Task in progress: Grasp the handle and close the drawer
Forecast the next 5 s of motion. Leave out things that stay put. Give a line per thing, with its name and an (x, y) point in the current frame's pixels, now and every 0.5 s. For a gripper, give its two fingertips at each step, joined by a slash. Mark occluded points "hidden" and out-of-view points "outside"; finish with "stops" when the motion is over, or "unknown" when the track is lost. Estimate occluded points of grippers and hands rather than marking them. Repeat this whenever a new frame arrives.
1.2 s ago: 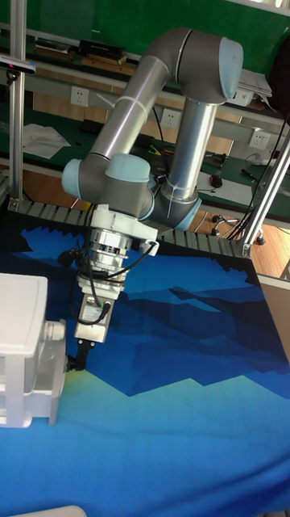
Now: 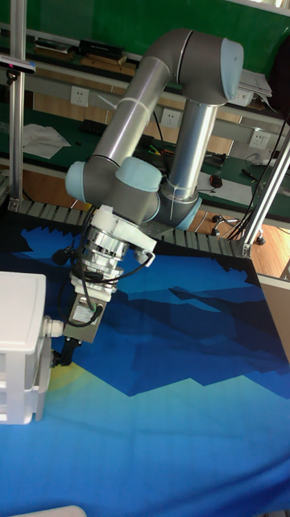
white drawer with black handle: (24, 377) (22, 377) (20, 378) (20, 375) (22, 368) stops
white plastic drawer cabinet: (19, 345) (19, 346) (19, 347) (21, 344) (23, 338) stops
gripper: (65, 364)/(66, 357) (62, 367)/(63, 359) (58, 370)/(58, 362) (59, 369)/(59, 361) (70, 362)/(71, 355) (91, 362)/(93, 356) (112, 361)/(115, 357) (138, 345)/(143, 342) (169, 307)/(179, 306) (164, 287)/(172, 287) (158, 280)/(165, 281)

